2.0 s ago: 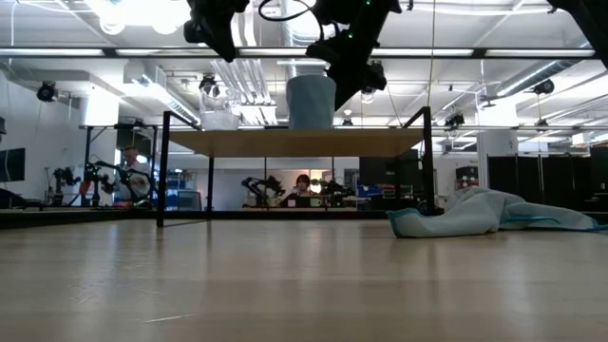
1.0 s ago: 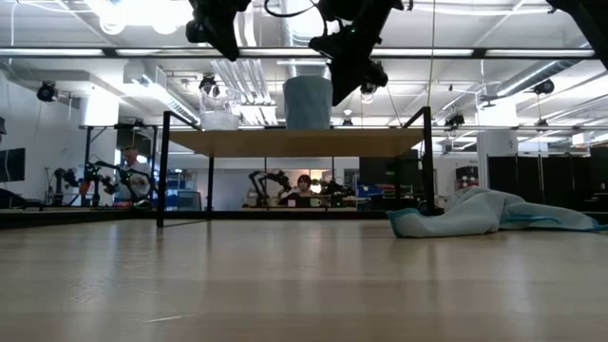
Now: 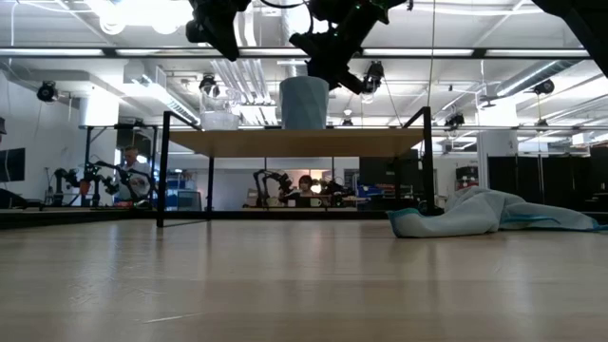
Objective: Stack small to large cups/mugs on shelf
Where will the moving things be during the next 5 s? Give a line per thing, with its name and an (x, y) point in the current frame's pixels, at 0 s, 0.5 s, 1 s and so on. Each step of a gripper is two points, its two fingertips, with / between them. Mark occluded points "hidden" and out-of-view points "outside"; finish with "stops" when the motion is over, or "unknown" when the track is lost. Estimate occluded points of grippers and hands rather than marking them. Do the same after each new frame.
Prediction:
robot's right gripper: (303, 102)/(303, 102) (332, 33)/(332, 33) outside outside outside outside outside outside outside outside outside

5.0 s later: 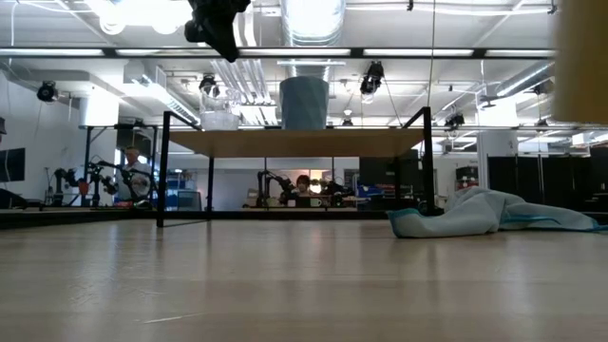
yellow cup: (594, 52) (393, 10) (391, 6) (392, 16) (376, 51) (371, 67) (373, 78) (380, 87) (384, 94) (386, 99) (382, 101)
robot's right gripper: outside outside outside (417, 3)/(417, 3) (388, 51)/(388, 51) (379, 69)/(379, 69) (382, 72)/(382, 72) (390, 85)/(390, 85) (394, 90)/(394, 90) (397, 96)/(398, 96) (392, 96)/(395, 98)

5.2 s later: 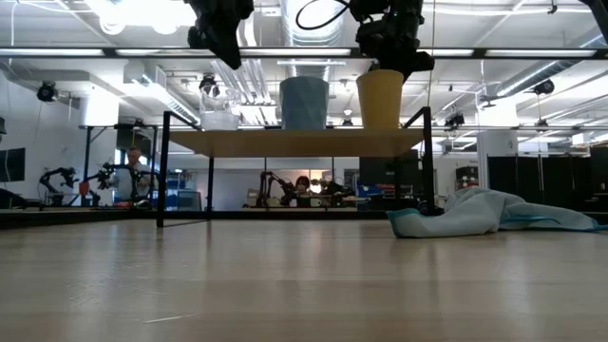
robot's left gripper: (236, 65)/(237, 63) (233, 77)/(235, 76) (237, 28)/(239, 25) outside outside outside outside outside (151, 20)/(148, 14) (164, 84)/(163, 79) (163, 103)/(163, 99)
robot's right gripper: (386, 96)/(389, 98) (381, 84)/(384, 86) (381, 21)/(384, 26) outside outside outside outside outside (498, 20)/(493, 29) (486, 66)/(482, 74) (480, 79)/(477, 86)

